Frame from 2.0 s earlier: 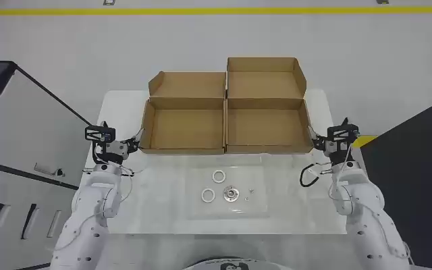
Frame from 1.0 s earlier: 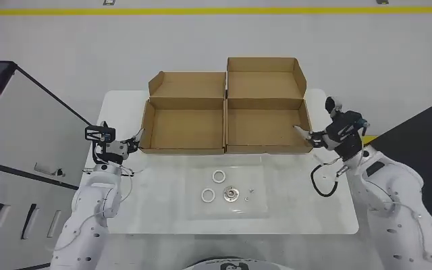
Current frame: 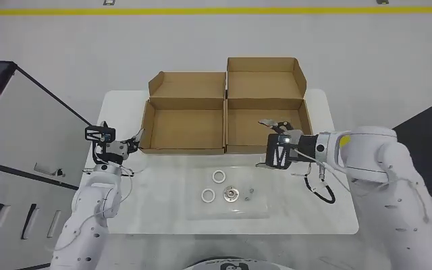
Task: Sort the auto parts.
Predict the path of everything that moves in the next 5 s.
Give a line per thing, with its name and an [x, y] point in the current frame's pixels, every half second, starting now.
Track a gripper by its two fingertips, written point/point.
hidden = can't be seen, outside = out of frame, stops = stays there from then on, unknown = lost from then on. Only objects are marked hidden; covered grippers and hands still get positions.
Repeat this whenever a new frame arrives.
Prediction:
robot's right gripper: [254, 169]/[260, 118] [256, 179]/[252, 132] [262, 193]/[255, 147] [259, 200]/[253, 155] [254, 204]/[250, 160] [253, 204]/[250, 162] [253, 207]/[249, 166] [253, 204]/[250, 172] [251, 201]/[249, 177] [250, 198]/[248, 179] [249, 196]/[248, 182]

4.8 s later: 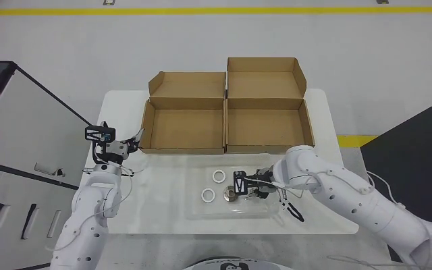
small silver bolt: [250, 191] [250, 190] [249, 189] hidden [240, 173] [248, 171] [261, 161] [282, 162] [303, 163] [308, 162] [301, 158]
robot's right gripper: [249, 198]/[248, 180] [249, 189]/[249, 188] [246, 180]/[246, 179] [238, 169]/[238, 169] [240, 169]/[240, 168] [249, 164]/[249, 163] [263, 152]/[263, 151] [273, 151]/[273, 150] [305, 143]/[303, 142] [315, 144]/[313, 144] [306, 137]/[305, 137]

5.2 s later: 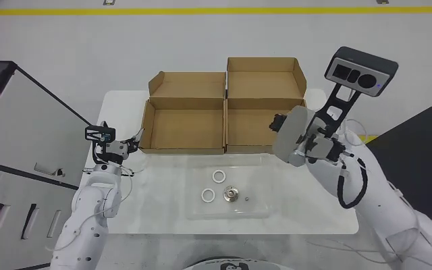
small silver bolt: [298, 157] [297, 157] [297, 157] [297, 157] [297, 157] [278, 164] [281, 165] [276, 163] [302, 163] [306, 162] [296, 161]
robot's right gripper: [295, 136]/[293, 135] [294, 136]/[292, 135] [294, 136]/[292, 135] [294, 136]/[292, 135] [294, 136]/[292, 135] [277, 145]/[275, 145] [315, 146]/[313, 145] [258, 142]/[257, 141] [320, 143]/[318, 142] [287, 140]/[285, 139] [287, 140]/[285, 139]

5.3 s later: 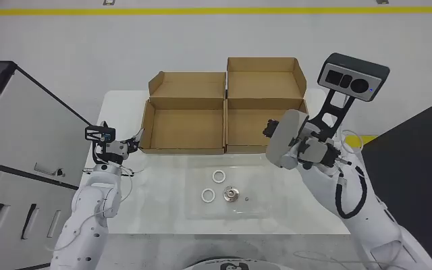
small silver bolt: [290, 161] [227, 126] [266, 111] [281, 110] [279, 117] [278, 125] [281, 126] [281, 127] [279, 131] stops
robot's right gripper: [287, 140]/[285, 139] [231, 119]/[231, 119] [268, 108]/[268, 108] [284, 106]/[285, 106] [277, 114]/[277, 114] [277, 123]/[277, 123] [282, 124]/[282, 124] [280, 123]/[280, 123] [278, 128]/[278, 127] [276, 132]/[280, 128] [270, 136]/[290, 112]

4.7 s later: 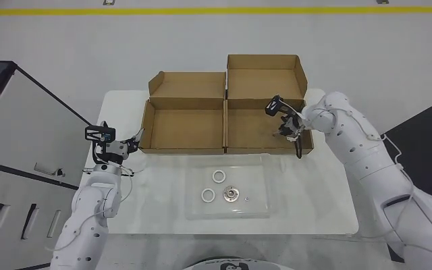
robot's right gripper: [272, 137]/[285, 121] [270, 131]/[291, 105] [277, 138]/[296, 103] [279, 152]/[294, 112] [273, 158]/[288, 115] [252, 183]/[255, 135] [255, 203]/[253, 159] [263, 218]/[259, 174] [253, 201]/[252, 178] [245, 200]/[244, 181] [245, 206]/[246, 188]

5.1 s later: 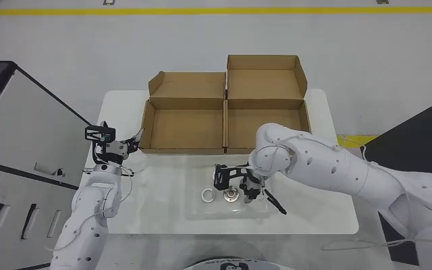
small silver nut: hidden hidden hidden hidden hidden hidden hidden hidden [244, 188] [243, 184] [242, 179]
robot's right gripper: [246, 205]/[247, 188] [247, 204]/[248, 188] [244, 205]/[245, 190] [245, 206]/[247, 192] [245, 205]/[246, 192] [244, 204]/[245, 194] [245, 199]/[245, 198] [245, 195]/[246, 194] [244, 188]/[244, 188] [245, 176]/[245, 175] [238, 174]/[238, 173]

